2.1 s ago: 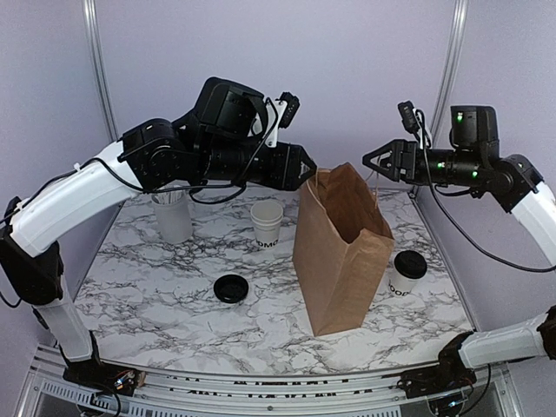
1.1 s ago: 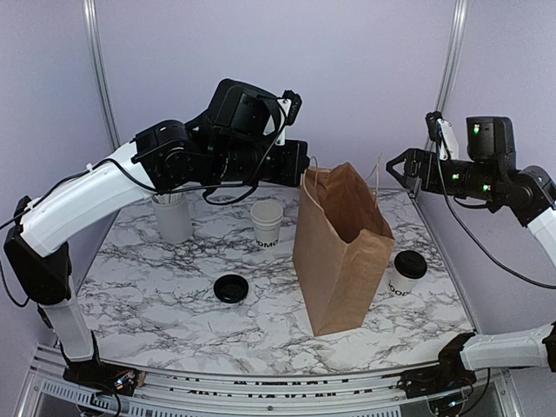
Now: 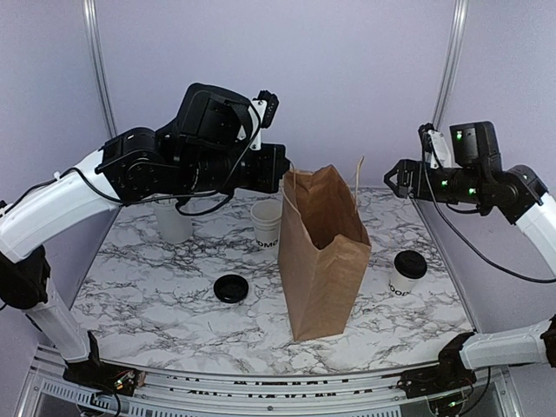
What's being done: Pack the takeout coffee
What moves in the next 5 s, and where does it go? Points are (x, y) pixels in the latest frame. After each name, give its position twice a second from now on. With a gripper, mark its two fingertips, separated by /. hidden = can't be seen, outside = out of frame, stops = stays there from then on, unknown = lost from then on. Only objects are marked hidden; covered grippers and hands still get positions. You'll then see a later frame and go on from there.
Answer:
white coffee cup with black lid: (406, 273) (406, 273) (406, 273) (406, 273) (406, 273) (406, 273) (404, 272) (405, 272) (404, 272) (408, 256) (394, 216)
robot's left gripper: (288, 166)/(288, 166) (259, 153)/(277, 154) (215, 147)/(250, 146) (210, 152)/(242, 151) (210, 153)/(241, 151) (211, 153)/(242, 151) (212, 155)/(242, 153) stops
robot's right gripper: (386, 178)/(419, 183) (386, 227)/(422, 228) (403, 258)/(434, 264) (403, 255)/(431, 263) (400, 254)/(428, 263) (399, 256)/(425, 263) (396, 257)/(422, 261) (395, 256)/(423, 261) (397, 257)/(422, 262) (402, 250)/(426, 255) (415, 189)/(439, 199)

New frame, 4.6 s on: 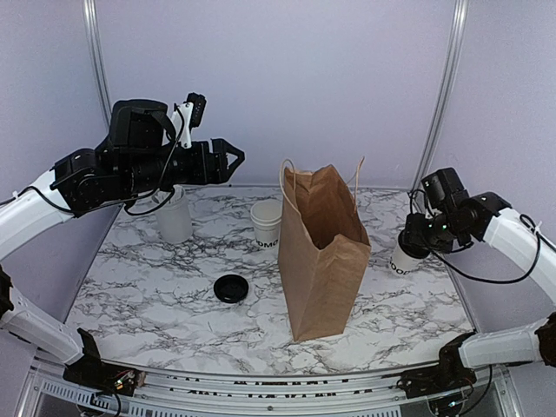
white coffee cup with black lid: (409, 252) (389, 203) (368, 154) (348, 105) (325, 142) (324, 167) (318, 184) (316, 197) (314, 216) (316, 228) hidden
robot's left gripper: (213, 158)/(242, 156) (212, 158)/(242, 155) (213, 158)/(242, 155) (211, 163)/(241, 160) (210, 163)/(239, 160) (226, 170)/(255, 166) (258, 170)/(278, 167) (277, 178)/(277, 178) (269, 173)/(269, 173) (266, 177)/(266, 177) (264, 178)/(264, 178)
robot's right gripper: (404, 236)/(428, 242) (420, 167)/(444, 178) (406, 111)/(428, 123) (359, 87)/(380, 98) (325, 124)/(351, 131) (324, 148)/(353, 152) (312, 167)/(342, 167) (305, 181)/(335, 178) (305, 207)/(334, 201) (303, 216)/(331, 209) (297, 230)/(324, 221)

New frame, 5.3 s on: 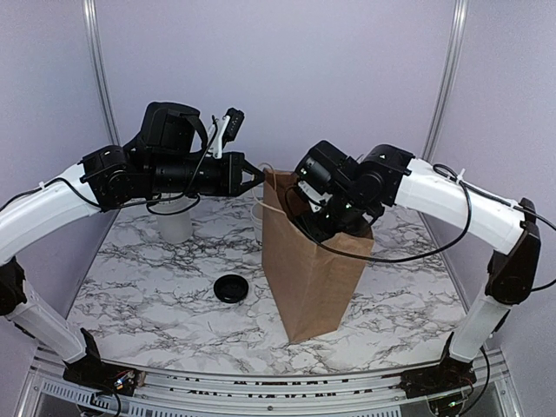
robot's right gripper: (299, 244)/(325, 235) (303, 256)/(329, 247) (304, 263)/(329, 254) (304, 271)/(329, 262) (305, 277)/(329, 268) (303, 281)/(326, 271) (295, 278)/(319, 268) (296, 289)/(319, 277) (296, 288)/(319, 277) (294, 282)/(318, 270) (298, 291)/(321, 278)

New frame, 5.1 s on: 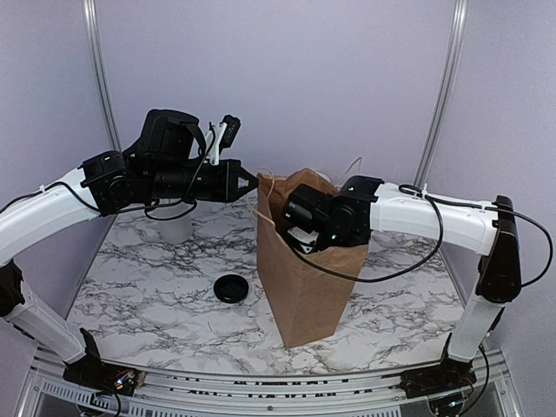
robot's left gripper: (256, 183)/(256, 183) (256, 183)/(256, 183) (257, 183)/(257, 183) (258, 186)/(258, 186) (259, 186)/(259, 186) (259, 185)/(259, 185) (257, 182)/(257, 182) (252, 174)/(261, 173) (229, 162)/(263, 154) (162, 143)/(198, 127) (135, 179)/(164, 166)
robot's right gripper: (298, 291)/(321, 278) (296, 288)/(320, 275) (292, 281)/(323, 265) (289, 271)/(322, 255) (287, 254)/(321, 239) (283, 234)/(319, 221) (277, 197)/(315, 186) (282, 144)/(322, 137) (322, 121)/(363, 119) (349, 137)/(388, 138) (357, 154)/(393, 156)

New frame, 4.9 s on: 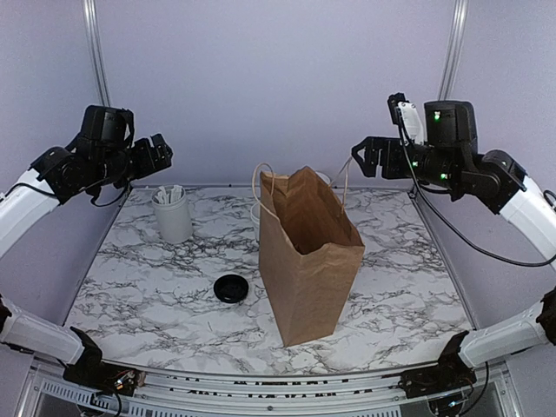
white wrapped straw: (168, 213) (168, 213) (168, 213) (168, 213) (168, 212) (167, 211) (167, 210) (165, 209) (164, 207) (157, 197) (151, 181)
robot's left gripper: (137, 168)/(171, 152) (142, 198)/(159, 189) (151, 202)/(161, 197) (150, 201)/(158, 197) (152, 192)/(155, 190) (151, 190)/(154, 188) (148, 191)/(153, 188) (149, 185)/(152, 184) (149, 185)/(149, 185) (144, 170)/(144, 170) (134, 151)/(134, 151)
robot's right gripper: (354, 151)/(390, 152) (360, 158)/(395, 160) (360, 160)/(395, 163) (360, 160)/(394, 163) (360, 160)/(394, 163) (360, 160)/(394, 163) (359, 160)/(394, 163) (359, 161)/(393, 165) stops

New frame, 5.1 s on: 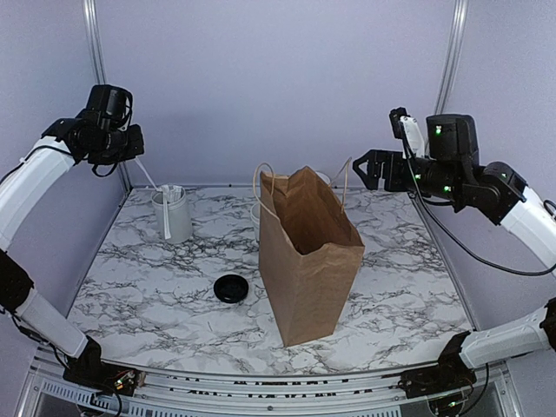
white wrapped straw: (150, 179) (150, 182) (155, 160) (176, 128) (214, 124) (246, 132) (261, 145) (282, 176) (295, 182) hidden hidden
white wrapped straw: (166, 213) (174, 258) (178, 267) stops
robot's left gripper: (133, 149)/(133, 149) (134, 152)/(134, 152) (135, 136)/(135, 136) (151, 102)/(151, 102) (188, 94)/(188, 94) (212, 98)/(212, 98) (224, 106)/(224, 106) (255, 135)/(255, 135) (278, 146)/(278, 146) (279, 149)/(292, 159) (254, 122)/(291, 140)
robot's right gripper: (355, 164)/(390, 166) (353, 166)/(388, 167) (353, 166)/(387, 167) (353, 165)/(387, 166) (354, 164)/(390, 165) (356, 163)/(391, 165) (361, 159)/(396, 161) (361, 158)/(396, 161) stops

